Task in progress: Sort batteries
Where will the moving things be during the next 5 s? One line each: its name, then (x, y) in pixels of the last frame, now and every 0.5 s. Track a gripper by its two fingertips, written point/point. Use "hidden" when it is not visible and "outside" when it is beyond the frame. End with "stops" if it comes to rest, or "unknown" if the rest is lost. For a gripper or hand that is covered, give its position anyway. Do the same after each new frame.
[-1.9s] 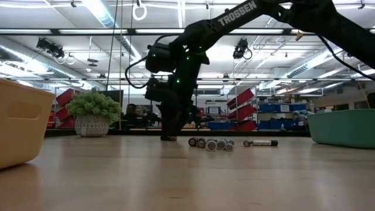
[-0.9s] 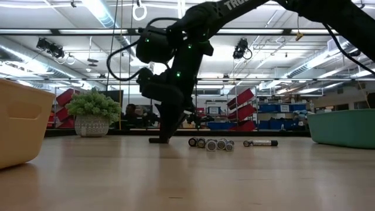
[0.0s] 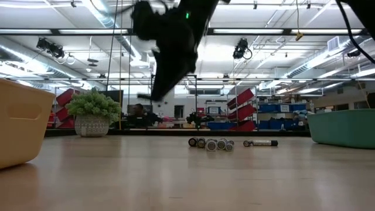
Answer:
black and copper battery: (149, 97) (109, 7) hidden hidden hidden hidden hidden hidden hidden hidden hidden
robot's left gripper: outside outside outside outside outside outside outside (165, 6)/(162, 3) (142, 35)/(142, 35) (145, 40)/(145, 40) (145, 39)/(146, 39)
robot's right gripper: (157, 96)/(158, 96) (120, 10)/(120, 10) outside outside/(15, 32) (143, 58)/(144, 60) (208, 45)/(208, 49) (218, 49)/(218, 53) (220, 55)/(220, 57) (215, 50)/(215, 52) (215, 45)/(216, 48) (191, 86)/(193, 86)

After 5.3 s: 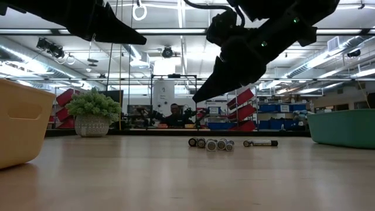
black battery: (193, 142) (193, 142) (193, 142) (193, 142) (193, 142) (193, 142) (193, 142) (190, 115) (184, 69) (186, 45) (188, 20)
black and silver battery: (202, 142) (202, 142) (215, 142) (222, 142) stops
silver battery: (222, 144) (222, 144) (230, 144) (234, 144) stops
thin silver battery: (230, 146) (230, 146) (238, 146) (242, 147) stops
robot's left gripper: (144, 41)/(145, 40) (144, 41)/(145, 41) (145, 42)/(145, 42) (145, 43)/(146, 43) (145, 43)/(146, 43) (145, 43)/(146, 43) (145, 43)/(146, 43) (145, 42)/(146, 41) (150, 35)/(150, 28) (164, 39)/(165, 31) (170, 24)/(167, 14)
robot's right gripper: (196, 100)/(197, 100) (192, 128)/(195, 125) (192, 143)/(197, 139) (192, 143)/(196, 139) (192, 143)/(196, 139) (192, 142)/(196, 139) (192, 142)/(195, 139) (188, 134)/(191, 131) (184, 70)/(186, 68) (191, 43)/(194, 34) (188, 20)/(190, 8)

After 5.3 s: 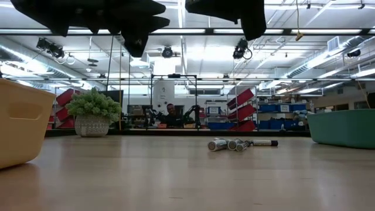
robot's left gripper: (168, 21)/(165, 10) (173, 0)/outside (181, 7)/outside (186, 2)/outside (187, 8)/outside (191, 16)/outside (191, 15)/outside (190, 11)/(190, 1) (190, 9)/(190, 4) (190, 8)/(190, 3) outside
robot's right gripper: (190, 8)/outside (188, 3)/outside (187, 1)/outside (186, 7)/outside (186, 7)/outside (185, 7)/outside (186, 8)/outside (186, 13)/outside (186, 16)/(188, 2) (189, 20)/(193, 2) (205, 20)/(210, 2)

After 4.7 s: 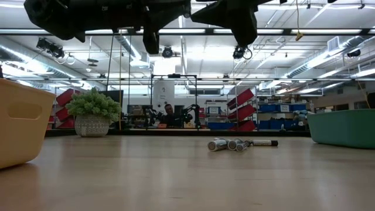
robot's left gripper: (190, 6)/(189, 1) outside outside outside outside (9, 48)/outside (136, 44)/(128, 40) (158, 41)/(155, 40) (172, 37)/(171, 36) (175, 38)/(174, 37) (175, 37)/(175, 37)
robot's right gripper: (193, 19)/(197, 1) (210, 18)/(216, 0) (204, 17)/(210, 2) (202, 20)/(208, 6) (202, 21)/(208, 7) (214, 25)/(222, 11) (224, 38)/(229, 23) (247, 30)/(254, 24) outside/(271, 16) outside outside

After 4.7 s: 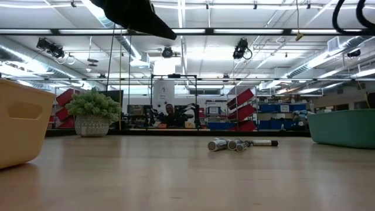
robot's left gripper: (175, 37)/(175, 37) (180, 29)/(179, 29) (184, 18)/(184, 19) (185, 17)/(185, 17) (184, 18)/(185, 18) (184, 20)/(185, 20) (184, 20)/(185, 20) (182, 24)/(183, 23) (182, 25)/(183, 24) stops

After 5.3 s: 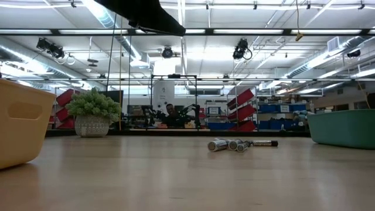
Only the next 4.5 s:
thin dark battery: hidden hidden (327, 76) (334, 103) hidden hidden hidden hidden hidden hidden
robot's right gripper: outside outside (330, 75)/(330, 75) (333, 107)/(333, 107) (330, 116)/(333, 116) (320, 108)/(325, 109) (278, 70)/(278, 72) (256, 100)/(254, 100) (259, 130)/(255, 127) (269, 149)/(265, 144)

